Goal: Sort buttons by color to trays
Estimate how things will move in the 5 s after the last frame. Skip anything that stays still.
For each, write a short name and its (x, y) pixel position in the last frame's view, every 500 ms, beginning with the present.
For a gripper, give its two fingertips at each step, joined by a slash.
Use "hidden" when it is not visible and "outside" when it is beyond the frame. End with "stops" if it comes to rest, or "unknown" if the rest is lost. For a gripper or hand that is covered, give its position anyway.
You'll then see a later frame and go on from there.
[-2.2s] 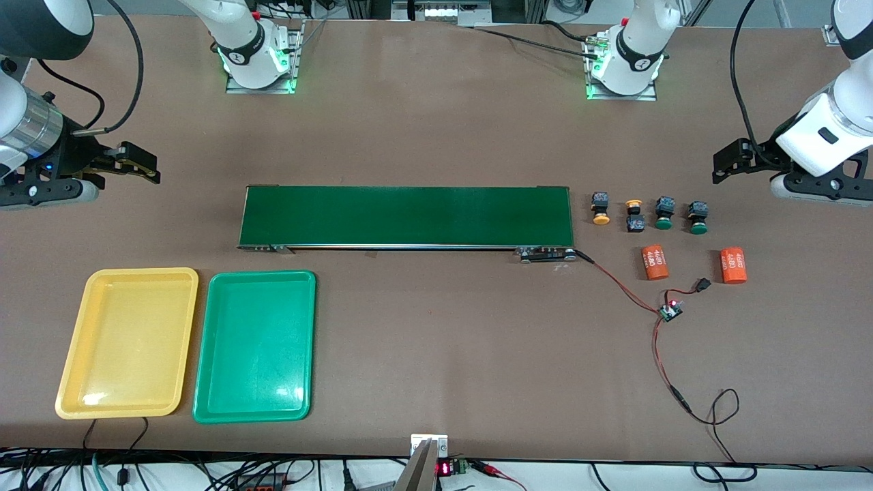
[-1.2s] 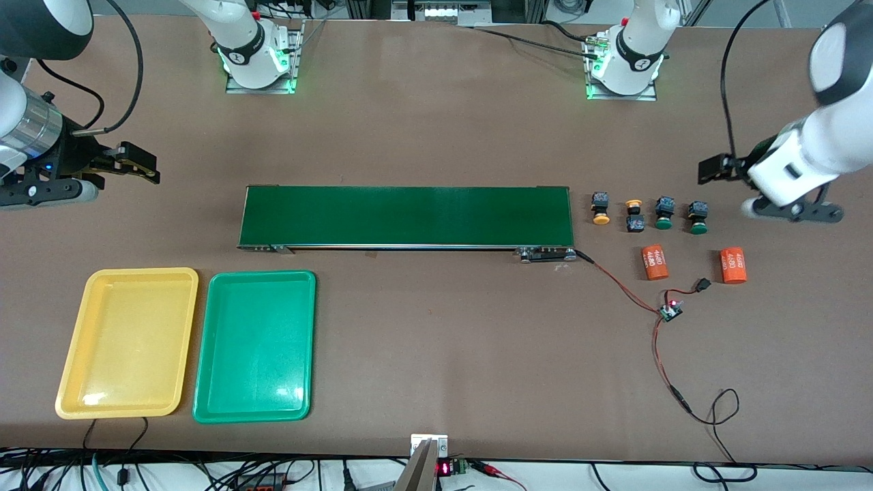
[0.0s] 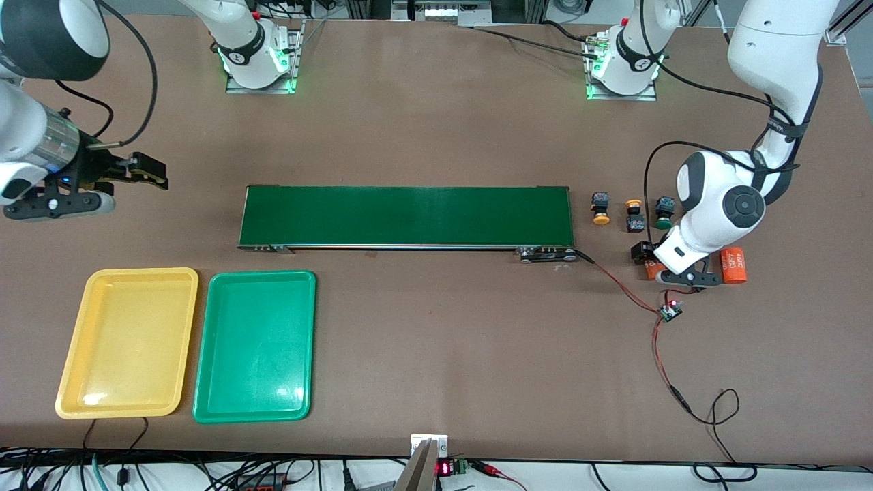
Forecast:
orange cylinder with white lettering: (655, 262) (654, 261) (653, 259) hidden (527, 213) (518, 211) (509, 213) (502, 213) (494, 212) (485, 211) (477, 211)
robot's left gripper: (636, 260)/(671, 263) (643, 264)/(662, 265) (604, 231)/(623, 239) (539, 206)/(550, 222) (528, 206)/(532, 227) (544, 198)/(556, 233) (588, 198)/(621, 215) (591, 194)/(626, 202) (588, 196)/(623, 201) (582, 198)/(614, 203) (589, 200)/(603, 203)
robot's right gripper: (114, 190)/(163, 185) (125, 192)/(175, 185) stops

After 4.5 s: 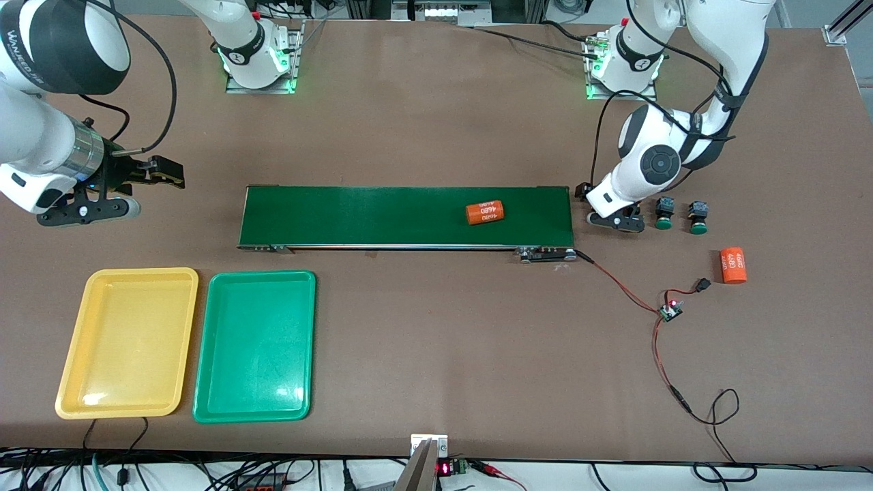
orange cylinder with white lettering: (484, 211) (476, 211) (468, 211) (460, 211) (452, 211) (445, 211) (437, 211) (427, 211) (421, 211) (412, 211) (404, 211)
yellow push button: hidden hidden hidden hidden hidden hidden (505, 217) (497, 217) (489, 217) (482, 217) (474, 217)
yellow push button: (634, 215) (634, 215) (634, 215) (634, 215) (634, 215) (634, 215) (634, 215) (634, 215) (634, 215) (634, 215) (600, 207)
robot's left gripper: (582, 198)/(613, 203) (589, 200)/(604, 203) (602, 197)/(618, 201) (546, 200)/(562, 203) (512, 203)/(530, 206) (524, 201)/(562, 205) (606, 217)/(645, 214) (616, 229)/(653, 231) (611, 223)/(645, 224) (621, 226)/(635, 226) (602, 220)/(618, 222)
robot's right gripper: (132, 191)/(180, 184) (131, 191)/(179, 184) (131, 191)/(179, 184) (131, 191)/(179, 184) (131, 190)/(179, 184) (131, 189)/(179, 183) (133, 188)/(181, 182) (150, 182)/(195, 176) (190, 163)/(233, 158) (228, 162)/(271, 159) (236, 165)/(278, 161)

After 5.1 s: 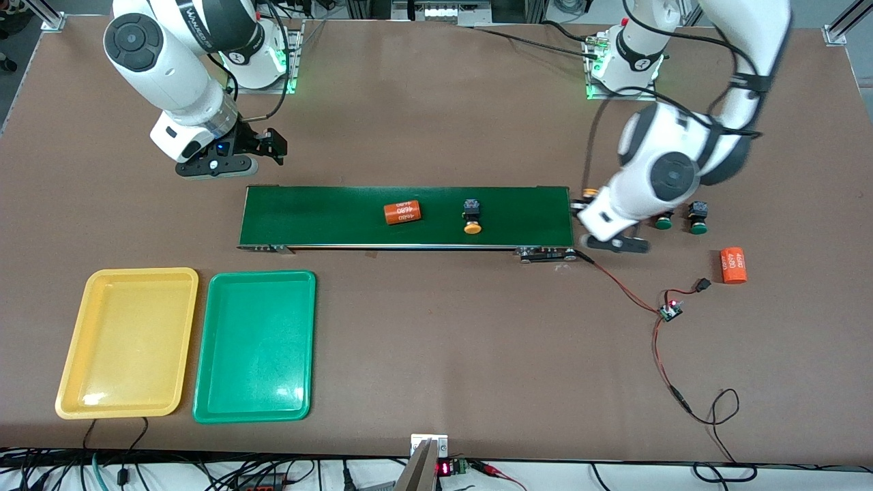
orange cylinder with white lettering: (402, 211) (394, 211) (387, 211) (379, 211) (371, 211) (363, 211) (356, 211) (348, 211) (340, 211) (332, 211) (325, 211)
yellow push button: (472, 217) (464, 217) (456, 217) (449, 217) (441, 217) (433, 217) (425, 217) (418, 217) (410, 217) (402, 217) (396, 217)
yellow push button: (591, 205) (535, 205) (529, 208) (522, 210) (514, 210) (506, 210) (499, 210) (491, 210) (484, 210) (476, 210) (469, 210)
green push button: (664, 213) (664, 213) (664, 213) (664, 213) (664, 213) (664, 213) (664, 213) (664, 213) (659, 215) (625, 220) (544, 205)
robot's left gripper: (578, 216)/(594, 217) (524, 215)/(540, 216) (523, 217)/(553, 218) (595, 213)/(634, 211) (648, 202)/(685, 208) (662, 200)/(696, 208) (656, 201)/(690, 209) (656, 201)/(679, 206) (656, 204)/(670, 208) (619, 209)/(634, 213) (536, 197)/(551, 199)
robot's right gripper: (236, 165)/(278, 161) (236, 165)/(278, 161) (234, 165)/(277, 162) (234, 166)/(276, 162) (234, 166)/(276, 162) (233, 166)/(276, 162) (234, 166)/(276, 163) (236, 169)/(278, 166) (269, 177)/(310, 176) (327, 191)/(366, 192) (367, 197)/(405, 198)

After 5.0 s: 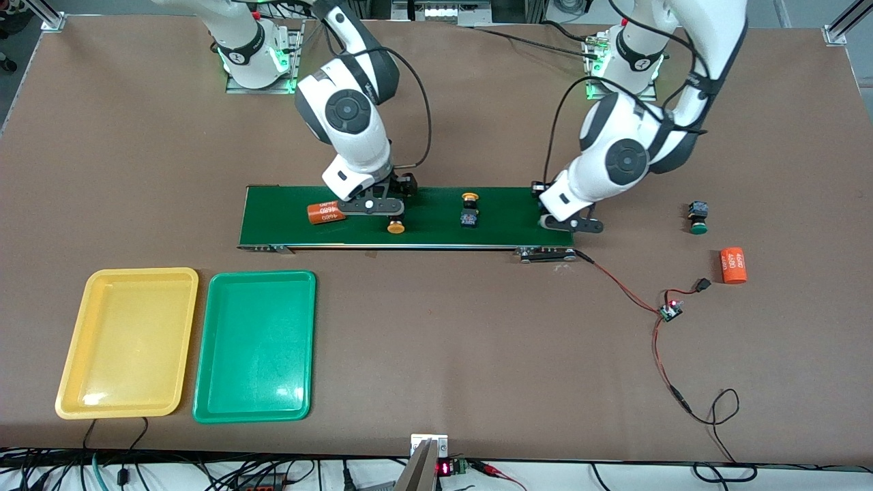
orange cylinder with white lettering: (326, 211) (319, 211) (311, 211) (303, 211) (296, 211) (288, 211) (279, 211) (272, 211) (264, 212) (256, 214) (247, 216)
orange cylinder with white lettering: (733, 265) (733, 265) (733, 265) (733, 265) (733, 265) (733, 265) (730, 264) (704, 255) (654, 241) (598, 228) (543, 215)
yellow push button: (396, 217) hidden hidden hidden (188, 274) (151, 283) (117, 301) (122, 312) (130, 314) stops
yellow push button: (469, 210) (462, 210) (454, 210) (446, 210) (440, 210) (431, 210) (423, 210) (416, 210) (407, 210) (399, 210) (391, 210)
green push button: (544, 205) (537, 207) (530, 209) (521, 210) (515, 210) (506, 210) (498, 210) (491, 210) (482, 210) (474, 210) (466, 210)
robot's left gripper: (538, 197)/(553, 199) (531, 202)/(559, 204) (591, 209)/(628, 206) (681, 230)/(723, 229) (728, 258)/(770, 263) (725, 264)/(765, 269) (716, 263)/(743, 267) (701, 251)/(720, 256) (634, 234)/(651, 244) (561, 210)/(573, 227) (523, 201)/(528, 220)
robot's right gripper: (366, 197)/(403, 198) (372, 203)/(408, 204) (371, 215)/(393, 215) (348, 234)/(365, 234) (242, 264)/(261, 265) (136, 273)/(154, 274) (113, 306)/(131, 305) (109, 311)/(137, 309) (137, 291)/(172, 288) (209, 224)/(246, 223) (285, 199)/(323, 200)

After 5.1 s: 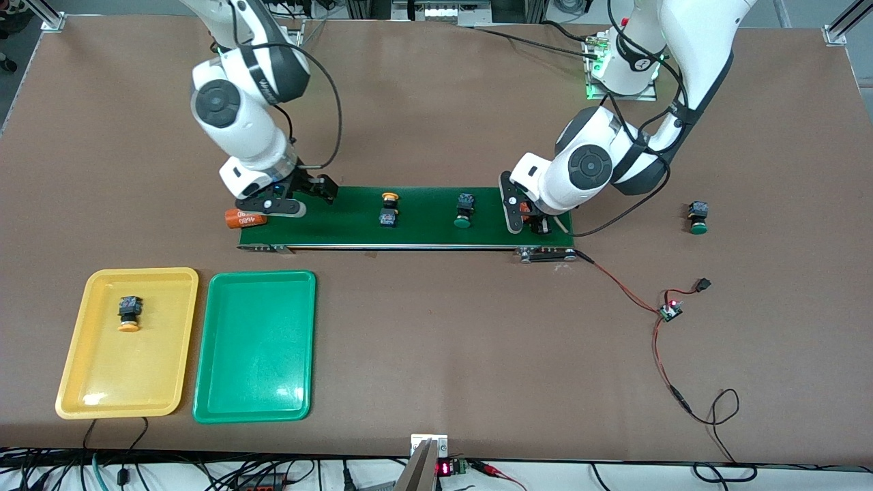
orange cylinder with white lettering: (245, 217) (230, 225) (205, 246) (206, 247) hidden (206, 247) stops
orange cylinder with white lettering: (531, 213) (518, 213) (509, 209) (501, 210) (493, 210) (485, 210) (478, 210) (470, 210) (462, 210) (454, 210) (445, 210)
yellow push button: (389, 210) (381, 210) (375, 209) hidden hidden (169, 269) (154, 283) (150, 297) stops
green push button: (464, 210) (456, 210) (446, 210) (439, 210) (431, 210) (423, 210) (415, 210) (407, 210) (399, 210) (391, 210) (383, 210)
green push button: (697, 217) (697, 217) hidden (697, 217) (697, 217) (697, 217) (698, 221) (663, 222) (572, 218) hidden (530, 213)
robot's left gripper: (523, 202)/(527, 221) (546, 200)/(557, 235) (625, 221)/(650, 249) (679, 216)/(712, 232) (686, 210)/(720, 214) (680, 209)/(708, 213) (689, 213)/(704, 216) (661, 210)/(676, 216) (569, 207)/(584, 211) (529, 202)/(549, 207) (595, 205)/(635, 205)
robot's right gripper: (291, 198)/(328, 201) (326, 208)/(363, 215) (349, 210)/(385, 213) (356, 219)/(374, 220) (286, 254)/(303, 255) (176, 274)/(192, 274) (151, 287)/(167, 286) (144, 303)/(161, 303) (137, 300)/(170, 299) (198, 251)/(229, 252) (287, 209)/(322, 214)

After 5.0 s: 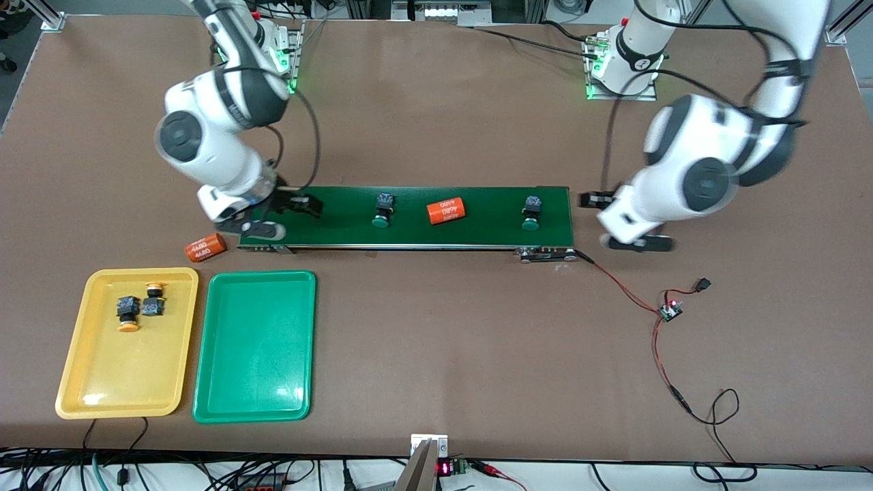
orange cylinder with white lettering: (446, 210) (438, 210) (430, 210) (421, 210) (413, 210) (404, 211) (396, 211) (388, 211) (380, 211) (372, 211) (362, 211)
green push button: (383, 210) (375, 210) (367, 210) (358, 210) (340, 224) (306, 259) (273, 294) (267, 301) stops
green push button: (531, 213) (524, 213) (515, 213) (507, 213) (499, 213) (490, 213) (482, 213) (473, 213) (465, 213) (458, 213) (449, 213)
robot's left gripper: (586, 203)/(627, 205) (670, 205)/(714, 202) (702, 156)/(756, 155) (716, 158)/(773, 160) (719, 152)/(775, 155) (720, 156)/(776, 159) stops
robot's right gripper: (281, 211)/(315, 215) (326, 204)/(360, 211) (340, 208)/(372, 216) (343, 213)/(369, 219) (336, 229)/(349, 231) (272, 276)/(286, 278) (265, 304)/(278, 306) (251, 311)/(267, 313) (238, 304)/(275, 307) (264, 232)/(302, 236) (332, 194)/(369, 196)

